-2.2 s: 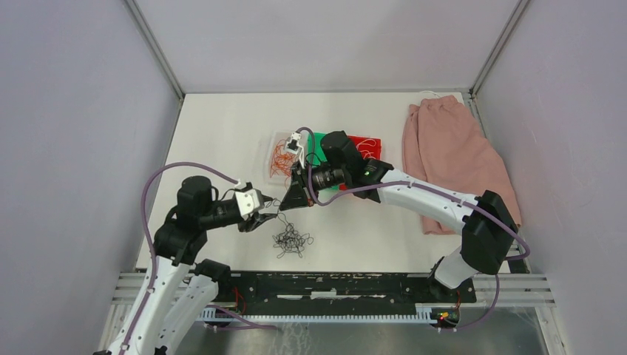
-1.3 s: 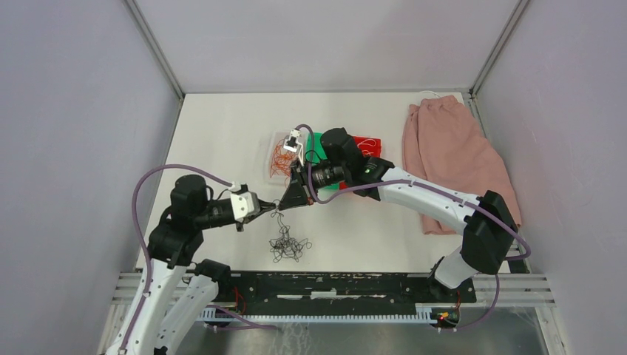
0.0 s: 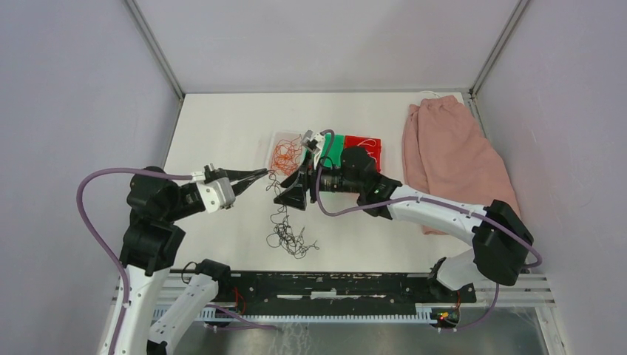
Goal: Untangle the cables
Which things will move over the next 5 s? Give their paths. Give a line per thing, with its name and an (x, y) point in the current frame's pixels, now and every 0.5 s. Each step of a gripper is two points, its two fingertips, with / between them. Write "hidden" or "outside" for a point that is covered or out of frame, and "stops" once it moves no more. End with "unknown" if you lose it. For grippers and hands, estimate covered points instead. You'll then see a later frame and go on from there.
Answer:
thin black cable: (283, 215) (271, 202) (283, 205) (278, 203) (275, 203) (272, 200) (275, 197) (262, 184) (261, 176) (261, 133) (284, 137)
thin black cable: (292, 239) (273, 222) (290, 226) (283, 225) (279, 226) (274, 221) (279, 219) (264, 206) (276, 217) (296, 231) (298, 230)
thin black cable: (292, 239) (273, 222) (290, 226) (283, 225) (279, 226) (274, 221) (279, 219) (263, 206) (275, 217) (295, 232) (296, 231)
robot's left gripper: (268, 170)/(268, 170) (266, 163)/(266, 163) (265, 163)/(265, 163) (264, 161)/(264, 161) (264, 160)/(264, 160) (263, 158)/(263, 158) (263, 157)/(263, 157) (264, 145)/(264, 145) (252, 128)/(252, 128) (235, 77)/(235, 77) (253, 92)/(253, 92)
robot's right gripper: (275, 200)/(281, 186) (275, 209)/(281, 199) (299, 206)/(307, 188) (289, 211)/(293, 193) (279, 211)/(279, 196) (280, 214)/(282, 199) (269, 207)/(270, 195) (253, 198)/(254, 193) (260, 197)/(262, 195) (286, 212)/(289, 208) (305, 200)/(314, 192)

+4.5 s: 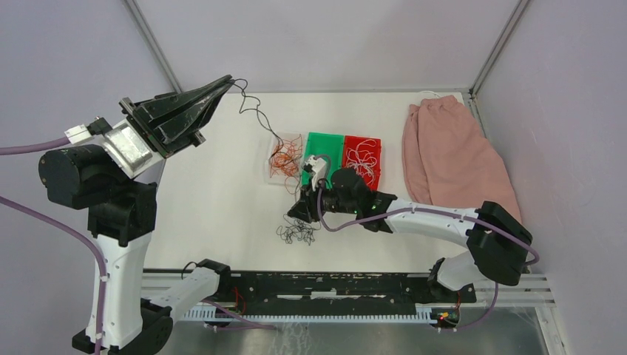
thin black cable: (266, 125) (285, 138) (304, 151) (317, 160) (319, 159) (321, 160) (321, 164) (321, 167) (321, 166) (321, 164) (322, 160)
robot's left gripper: (233, 75)/(233, 75) (257, 96)/(257, 96) (294, 114)/(294, 114) (313, 125)/(313, 125) (319, 113)/(319, 113) (325, 111)/(325, 111) (332, 138)/(332, 138) (328, 146)/(330, 159) (327, 131)/(330, 157) (270, 143)/(281, 169) (268, 169)/(277, 196)
robot's right gripper: (288, 213)/(291, 209) (309, 196)/(318, 188) (356, 170)/(371, 168) (372, 165)/(387, 164) (375, 168)/(391, 168) (376, 170)/(391, 170) (379, 171)/(395, 171) (381, 173)/(396, 173) (377, 175)/(394, 174) (323, 203)/(336, 196) (313, 223)/(320, 219)

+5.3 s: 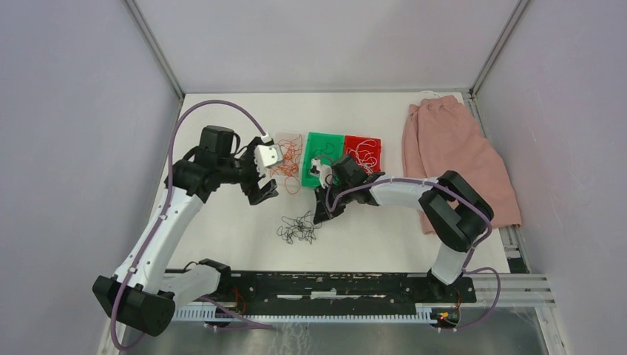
thin black cable: (299, 228) (296, 208) (299, 217) (287, 226) (288, 212) (287, 201) (289, 223) (282, 217) (276, 209) (277, 197) (278, 186)
thin black cable: (297, 229) (294, 209) (297, 218) (286, 227) (287, 212) (286, 202) (288, 224) (281, 218) (276, 210) (277, 199) (277, 187)
robot's left gripper: (269, 166)/(278, 193) (281, 176)/(288, 203) (283, 200)/(286, 225) (288, 192)/(292, 212) (288, 196)/(289, 199) (285, 187)/(285, 188) (285, 187)/(288, 197) (287, 189)/(290, 196) (287, 188)/(287, 188) (287, 176)/(287, 176) (282, 150)/(282, 150)
robot's right gripper: (314, 221)/(316, 221) (296, 206)/(296, 206) (295, 211)/(295, 211) (294, 207)/(294, 207) (293, 202)/(293, 202) (291, 201)/(291, 201) (289, 204)/(289, 204) (285, 204)/(285, 204) (276, 206)/(279, 201) (270, 203)/(273, 198) (276, 216)/(278, 212)

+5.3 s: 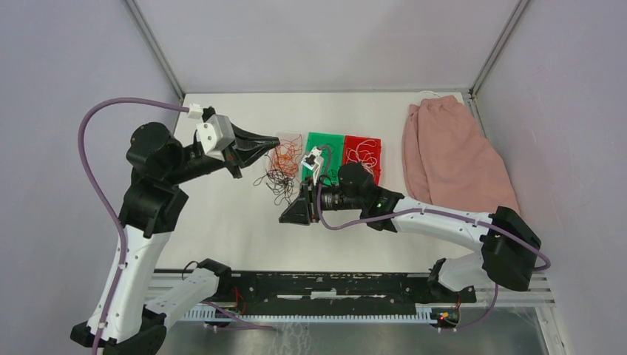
thin black cable: (278, 179) (266, 155) (268, 152) (279, 174) (285, 190) (285, 206) (294, 214) (304, 222) (293, 217) (288, 226) (297, 226)
thin black cable: (277, 181) (263, 153) (266, 152) (277, 172) (283, 188) (283, 204) (282, 212) (280, 220) (275, 198) (274, 209) (275, 216)
robot's left gripper: (279, 140)/(279, 140) (267, 118)/(267, 118) (268, 128)/(268, 128) (279, 155)/(279, 155) (284, 171)/(284, 171) (287, 177)/(287, 177) (284, 175)/(284, 175) (274, 171)/(274, 171) (277, 177)/(277, 177) (279, 183)/(279, 183) (280, 183)/(280, 183)
robot's right gripper: (280, 220)/(282, 216) (293, 231)/(296, 228) (304, 215)/(312, 205) (310, 176)/(323, 158) (277, 192)/(282, 170) (267, 192)/(271, 176) (255, 195)/(260, 185) (266, 206)/(272, 199) (284, 206)/(294, 187) (287, 202)/(296, 176) (282, 204)/(284, 175)

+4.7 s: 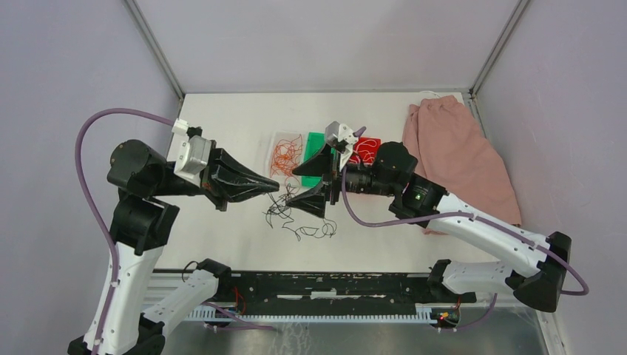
thin black cable: (302, 222) (299, 226) (303, 227) (288, 229) (299, 226) (285, 232) (292, 226) (284, 235) (293, 224) (290, 226) (292, 215)
thin black cable: (279, 208) (275, 216) (276, 215) (274, 195) (277, 190) (270, 209) (279, 193) hidden (252, 199) (247, 201) (246, 204)
robot's left gripper: (280, 184)/(280, 184) (281, 184)/(281, 184) (281, 184)/(281, 184) (282, 183)/(282, 183) (280, 183)/(280, 183) (279, 186)/(279, 186) (280, 187)/(280, 187) (280, 185)/(280, 185) (281, 182)/(281, 182) (282, 174)/(282, 174) (278, 169)/(278, 169)
robot's right gripper: (286, 201)/(292, 172) (275, 203)/(275, 174) (258, 198)/(258, 175) (246, 186)/(248, 174) (250, 190)/(254, 176) (282, 207)/(280, 178) (264, 200)/(261, 177) (246, 195)/(244, 186) (238, 192)/(237, 190) (244, 188)/(245, 187) (249, 191)/(250, 190)

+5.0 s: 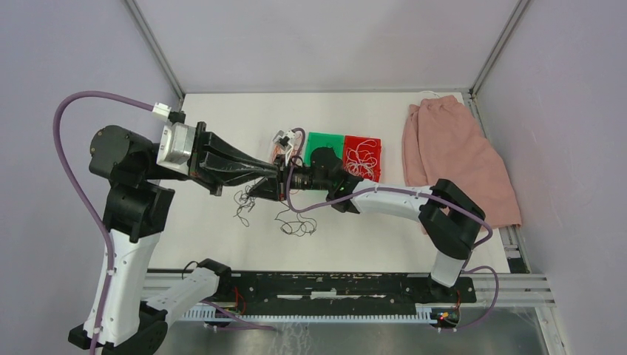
thin black cable: (292, 214) (284, 210) (294, 187) (303, 184) (312, 157) (318, 150) (323, 152) (322, 160) (322, 166) (322, 163) (322, 161)
thin black cable: (246, 204) (256, 211) (253, 217) stops
robot's left gripper: (278, 168)/(278, 168) (275, 151)/(275, 151) (273, 145)/(273, 145) (293, 143)/(293, 143) (299, 114)/(299, 114) (309, 102)/(309, 102) (326, 95)/(326, 95) (328, 123)/(328, 123) (333, 138)/(333, 138) (332, 132)/(332, 132) (324, 129)/(324, 129)
robot's right gripper: (250, 192)/(250, 190) (257, 195)/(258, 193) (273, 200)/(276, 198) (317, 172)/(325, 169) (356, 159)/(363, 158) (369, 158)/(373, 157) (373, 160)/(376, 160) (375, 162)/(378, 162) (377, 163)/(379, 163) (376, 164)/(379, 164) (343, 161)/(355, 160)

